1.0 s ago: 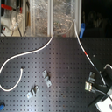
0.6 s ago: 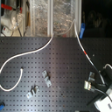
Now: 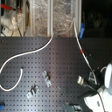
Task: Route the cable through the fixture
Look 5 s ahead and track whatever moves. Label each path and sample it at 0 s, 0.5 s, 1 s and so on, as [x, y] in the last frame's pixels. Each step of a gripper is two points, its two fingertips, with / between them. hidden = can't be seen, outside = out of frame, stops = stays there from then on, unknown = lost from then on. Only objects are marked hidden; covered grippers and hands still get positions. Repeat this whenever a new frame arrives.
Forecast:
robot gripper: [96, 87]/[99, 85] [90, 86]/[93, 86] [85, 86]/[88, 86] [85, 85]/[88, 85] [86, 85]/[88, 84] [87, 85]/[89, 83] [89, 84]/[91, 82] [91, 84]/[93, 81] [92, 83]/[94, 81] [91, 82]/[92, 79] [86, 81]/[86, 78]

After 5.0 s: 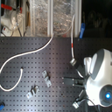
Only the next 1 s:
robot gripper: [86, 81]/[86, 78] [83, 84]/[83, 81] [81, 85]/[81, 82]

